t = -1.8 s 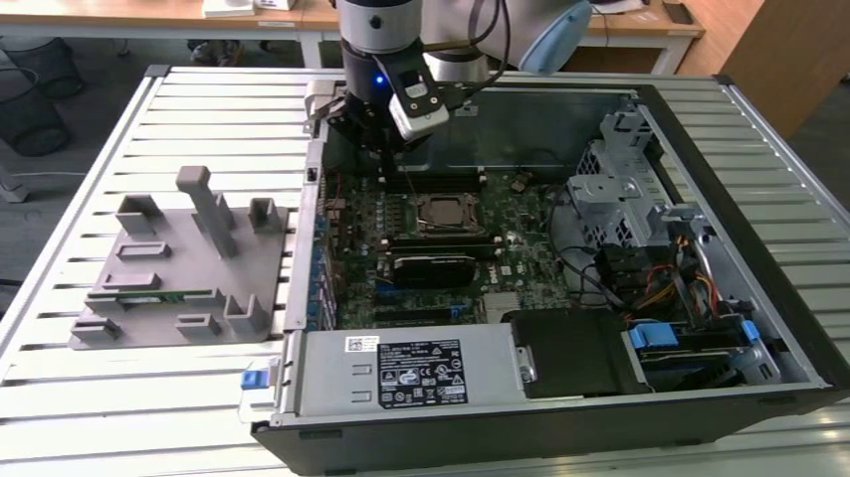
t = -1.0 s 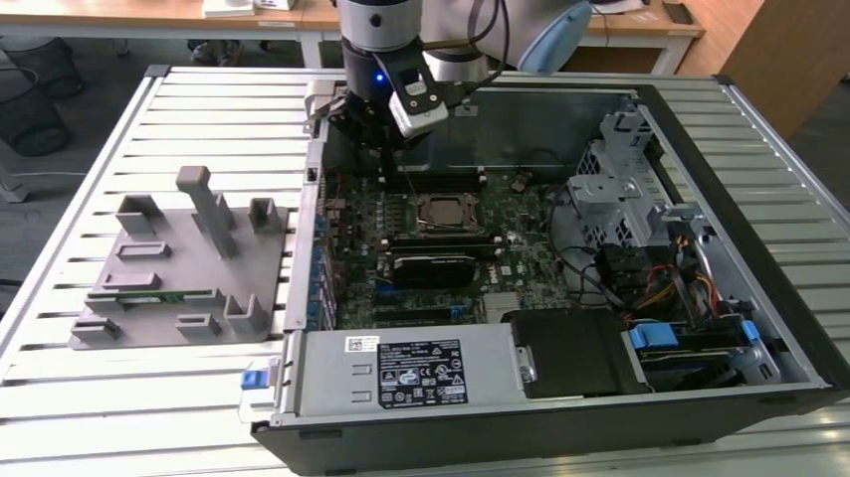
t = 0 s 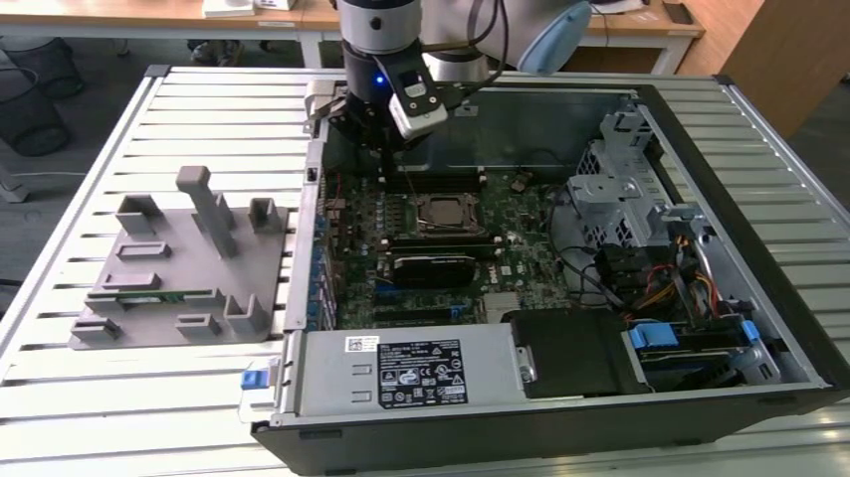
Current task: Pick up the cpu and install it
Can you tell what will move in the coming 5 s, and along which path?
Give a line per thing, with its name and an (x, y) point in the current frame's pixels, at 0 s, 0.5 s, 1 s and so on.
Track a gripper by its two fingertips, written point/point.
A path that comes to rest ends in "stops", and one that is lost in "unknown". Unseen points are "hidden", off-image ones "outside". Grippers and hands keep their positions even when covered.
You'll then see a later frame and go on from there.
gripper: (389, 174)/(388, 174) (389, 172)/(388, 172) (389, 172)/(388, 172) (389, 171)/(388, 171) (390, 171)/(389, 171) (391, 170)/(390, 170) (393, 169)/(392, 169) (396, 169)/(395, 169) (400, 169)/(399, 169) (405, 169)/(404, 169) (410, 169)/(409, 169)

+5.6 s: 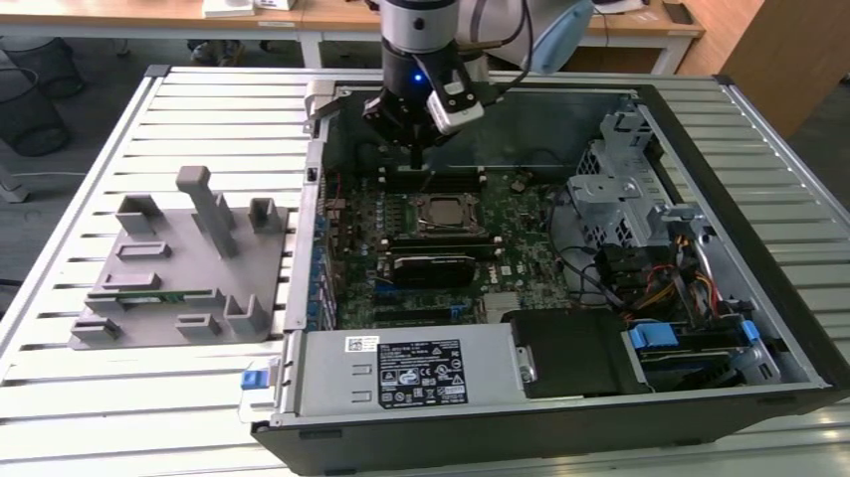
gripper: (417, 169)/(415, 169) (421, 169)/(420, 169) (421, 168)/(421, 168) (422, 172)/(421, 172) (426, 174)/(425, 174) (435, 179)/(434, 179) stops

